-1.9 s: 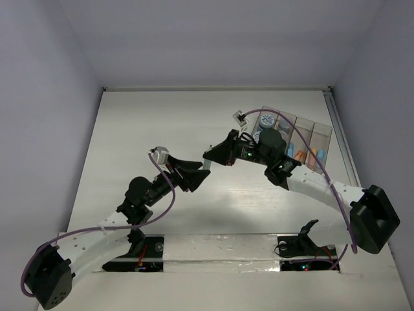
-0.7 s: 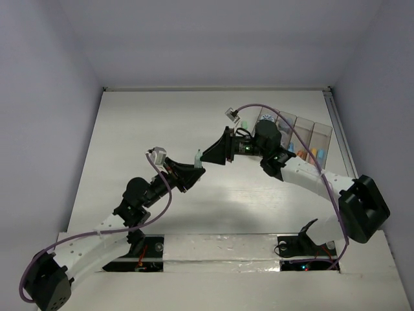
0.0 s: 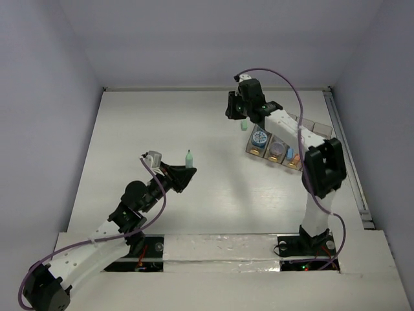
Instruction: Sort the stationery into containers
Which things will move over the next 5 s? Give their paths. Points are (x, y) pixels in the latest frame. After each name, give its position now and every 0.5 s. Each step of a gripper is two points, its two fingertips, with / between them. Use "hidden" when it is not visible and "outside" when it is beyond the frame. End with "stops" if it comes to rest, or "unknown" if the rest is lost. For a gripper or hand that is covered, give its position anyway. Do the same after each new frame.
green highlighter cap: (244, 126) (244, 126) (242, 127) (234, 134) hidden hidden hidden (224, 173) (223, 170) hidden (222, 165)
right gripper: (228, 118)/(237, 119) (234, 127)/(246, 124) (235, 128)/(245, 125) (230, 137)/(237, 133) (218, 176)/(224, 178) (221, 179)/(227, 182) (226, 181)/(230, 184) (227, 181)/(231, 184) (226, 177)/(229, 180) (228, 179)/(234, 178) (221, 176)/(231, 173)

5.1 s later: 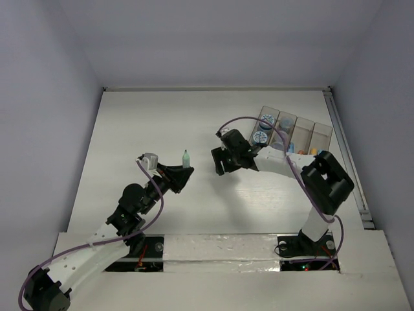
green highlighter: (186, 165) (186, 165) (186, 165) (186, 165) (190, 167) (198, 169) (205, 164) (209, 157) stops
green highlighter cap: (222, 165) hidden (221, 166) (221, 166) (222, 166) (213, 133) stops
left gripper: (191, 167)/(194, 169) (191, 167)/(194, 169) (191, 167)/(194, 169) (191, 167)/(194, 169) (195, 168)/(198, 171) (203, 171)/(206, 173) (209, 166)/(212, 168) (213, 159)/(216, 161) stops
right gripper: (219, 175)/(230, 172) (217, 172)/(227, 170) (215, 169)/(224, 166) (216, 167)/(223, 165) (218, 155)/(224, 156) (212, 132)/(215, 132) (209, 129)/(211, 126) stops

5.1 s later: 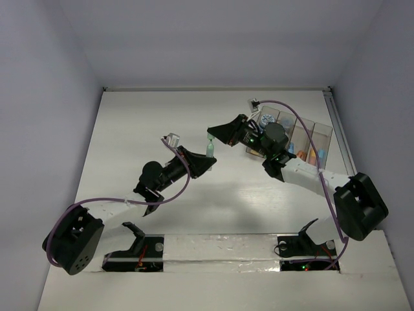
green highlighter: (210, 156) (209, 156) (208, 155) (208, 155) (208, 155) (209, 157) (209, 157) (206, 156) (203, 156) (259, 144) (309, 136)
green highlighter cap: (211, 135) (210, 135) (209, 137) (208, 139) (209, 140) (211, 141) (210, 141) (213, 141) (208, 144) hidden hidden
left gripper: (214, 157)/(217, 159) (213, 157)/(216, 159) (213, 156)/(215, 159) (212, 156)/(215, 159) (214, 157)/(216, 160) (215, 159)/(217, 161) (214, 159)/(216, 162) (209, 156)/(212, 159) (201, 144)/(207, 151) (192, 154)/(201, 163) (183, 163)/(196, 173)
right gripper: (207, 131)/(209, 128) (206, 131)/(208, 129) (205, 133)/(207, 131) (204, 136)/(206, 134) (205, 139)/(208, 136) (207, 141)/(209, 137) (206, 142)/(209, 138) (209, 143)/(213, 139) (209, 145)/(213, 141) (262, 138)/(266, 133) (309, 132)/(314, 128)

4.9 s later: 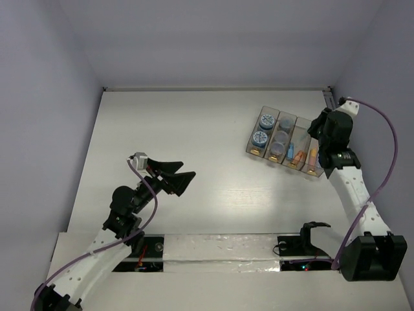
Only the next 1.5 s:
green highlighter: (308, 133) (318, 149) (314, 156) (315, 157)
left gripper: (184, 163)/(196, 173) (179, 163)/(193, 173) (178, 162)/(192, 172) (175, 159)/(190, 168)
right gripper: (307, 132)/(312, 126) (316, 138)/(323, 138) (304, 137)/(323, 141) (302, 126)/(322, 126)

